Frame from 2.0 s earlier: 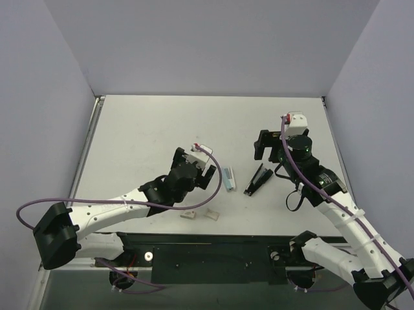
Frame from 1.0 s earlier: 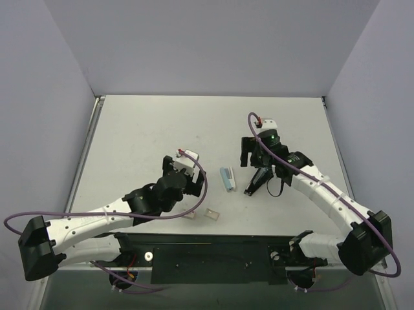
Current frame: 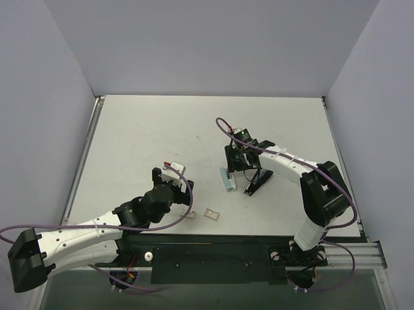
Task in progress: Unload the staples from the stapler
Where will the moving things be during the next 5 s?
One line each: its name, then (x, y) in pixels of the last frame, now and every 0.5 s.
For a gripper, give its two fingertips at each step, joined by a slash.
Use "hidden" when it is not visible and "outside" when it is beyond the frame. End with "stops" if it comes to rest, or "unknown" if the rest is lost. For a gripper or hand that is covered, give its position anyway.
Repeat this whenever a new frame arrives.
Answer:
light blue and white stapler: (228, 179) (228, 179) (228, 179) (229, 179) (229, 177) (228, 179) (224, 190) (219, 196) (217, 194) (216, 194) (216, 198)
robot's left gripper: (171, 176)/(192, 185) (171, 176)/(192, 184) (170, 176)/(191, 184) (170, 176)/(191, 184) (173, 178)/(193, 186) (188, 181)/(207, 187) (198, 183)/(212, 186) (202, 182)/(213, 182) (206, 182)/(214, 182) (208, 182)/(212, 182) (208, 184)/(212, 185)
robot's right gripper: (230, 170)/(239, 169) (229, 171)/(236, 170) (230, 171)/(235, 171) (231, 172)/(234, 172) (234, 170)/(236, 170) (231, 172)/(234, 171) (227, 180)/(230, 179) (222, 186)/(225, 185) (219, 185)/(222, 184) (218, 183)/(220, 182) (217, 183)/(228, 179)

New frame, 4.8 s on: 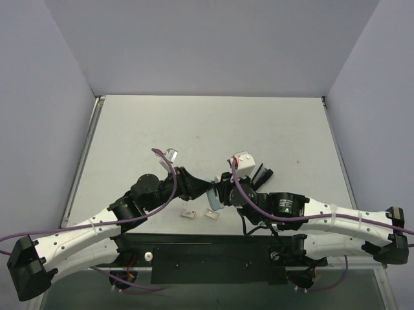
light blue and white stapler: (215, 194) (216, 206) (217, 221) (216, 228) (215, 231) (214, 233) (213, 235) (214, 236) (215, 236) (217, 228) (216, 207)
robot's left gripper: (208, 183)/(212, 183) (211, 192)/(215, 195) (217, 208)/(218, 213) (218, 218)/(217, 224) (218, 221)/(216, 228) (217, 223)/(215, 230) (216, 224)/(215, 232) (216, 226)/(215, 234) (217, 220)/(216, 228) (217, 212)/(218, 220) (215, 191)/(220, 197)
robot's right gripper: (217, 184)/(222, 182) (231, 186)/(243, 179) (228, 209)/(235, 196) (220, 220)/(225, 206) (218, 225)/(221, 214) (217, 229)/(219, 220) (217, 231)/(218, 226) (219, 233)/(220, 229) (229, 238)/(230, 234) (232, 223)/(236, 213) (233, 187)/(234, 185)

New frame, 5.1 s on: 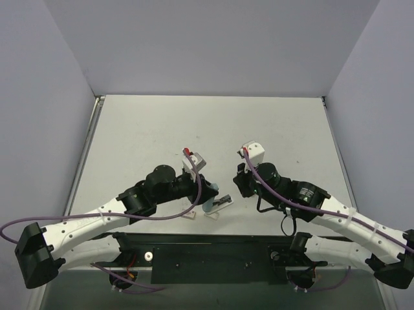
light blue and white stapler: (215, 200) (210, 180) (207, 174) (205, 172) (202, 167) (197, 164) (195, 161) (195, 161) (196, 159) (197, 161) (192, 169)
small grey staple strip: hidden hidden hidden hidden hidden hidden (201, 189) (210, 189) stops
robot's left gripper: (213, 186)/(217, 191) (204, 165)/(209, 169) (202, 160)/(207, 163) (201, 157)/(206, 159) (202, 152)/(207, 154) (202, 145)/(207, 146) (200, 139)/(206, 140) (200, 140)/(206, 142) (202, 136)/(208, 138) (201, 144)/(206, 146) (193, 152)/(198, 155)
robot's right gripper: (233, 180)/(235, 179) (221, 167)/(223, 167) (209, 165)/(211, 165) (208, 171)/(209, 171) (202, 172)/(203, 172) (196, 170)/(197, 170) (193, 168)/(194, 168) (193, 165)/(194, 165) (198, 163)/(199, 162) (212, 165)/(213, 165) (216, 188)/(218, 187)

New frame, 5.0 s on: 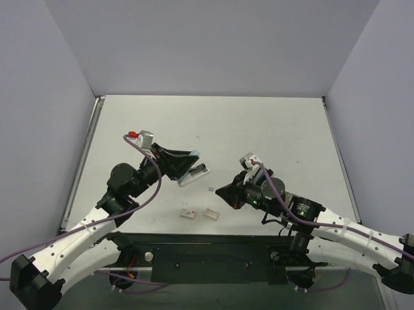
light blue and white stapler: (192, 170) (192, 179) (191, 187) (193, 189) (197, 189) (202, 192) (198, 181) (179, 158) (170, 138) (166, 134) (166, 134)
robot's left gripper: (193, 153)/(197, 155) (195, 161)/(197, 163) (197, 173)/(198, 174) (203, 179)/(204, 181) (205, 177)/(207, 179) (210, 179)/(213, 183) (201, 167)/(206, 170) (178, 144)/(186, 144) (165, 129)/(172, 128) (159, 127)/(165, 127) (162, 130)/(168, 129)
robot's right gripper: (216, 191)/(217, 190) (205, 198)/(206, 197) (198, 192)/(199, 190) (198, 193)/(199, 191) (201, 192)/(202, 190) (212, 192)/(213, 190) (230, 178)/(231, 177) (230, 184)/(232, 184) (228, 189)/(230, 189) (230, 191)/(231, 190) (230, 192)/(234, 190)

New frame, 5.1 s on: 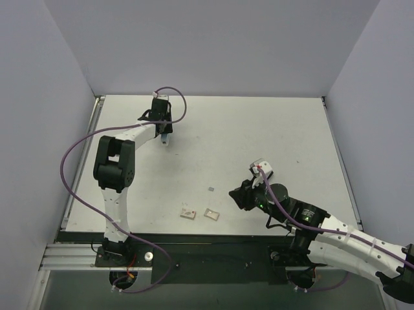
black stapler: (259, 180) (259, 180) (259, 180) (259, 180) (259, 180) (259, 180) (258, 180) (255, 179) (249, 178) (246, 177) (243, 178)
robot's left gripper: (162, 131)/(168, 130) (157, 132)/(172, 131) (164, 128)/(182, 127) (185, 160)/(202, 164) (191, 178)/(207, 185) (189, 184)/(205, 191) (190, 185)/(205, 192) (190, 186)/(205, 193) (190, 186)/(205, 193) (189, 185)/(205, 192) (193, 179)/(207, 187)
robot's right gripper: (230, 192)/(235, 189) (232, 194)/(239, 191) (239, 185)/(254, 182) (264, 166)/(281, 170) (262, 164)/(274, 170) (254, 170)/(265, 175) (253, 170)/(260, 173) (248, 171)/(254, 172) (245, 173)/(248, 174) (245, 173)/(248, 173) (242, 172)/(244, 171)

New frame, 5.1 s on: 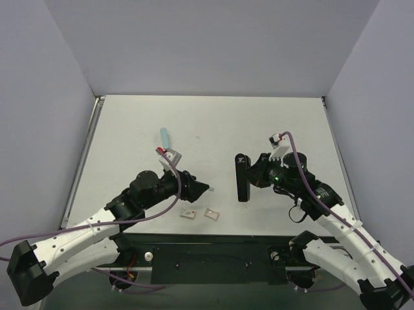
black stapler: (243, 178) (237, 184) (231, 190) (216, 208) (207, 210) (201, 212) (199, 213) (200, 213) (203, 212) (206, 211) (207, 211)
robot's left gripper: (195, 178)/(208, 185) (204, 176)/(209, 187) (204, 178)/(199, 197) (202, 179)/(193, 202) (196, 182)/(184, 208) (191, 187)/(180, 209) (188, 190)/(180, 206) (186, 194)/(181, 203) (192, 193)/(187, 203) (185, 202)/(180, 212) (206, 182)/(206, 190)
robot's right gripper: (241, 173)/(243, 173) (236, 180)/(237, 179) (235, 183)/(234, 181) (220, 205)/(218, 203) (209, 207)/(208, 204) (202, 208)/(201, 206) (201, 210)/(199, 207) (199, 210)/(197, 207) (214, 218)/(206, 204) (223, 200)/(223, 185) (229, 190)/(238, 178)

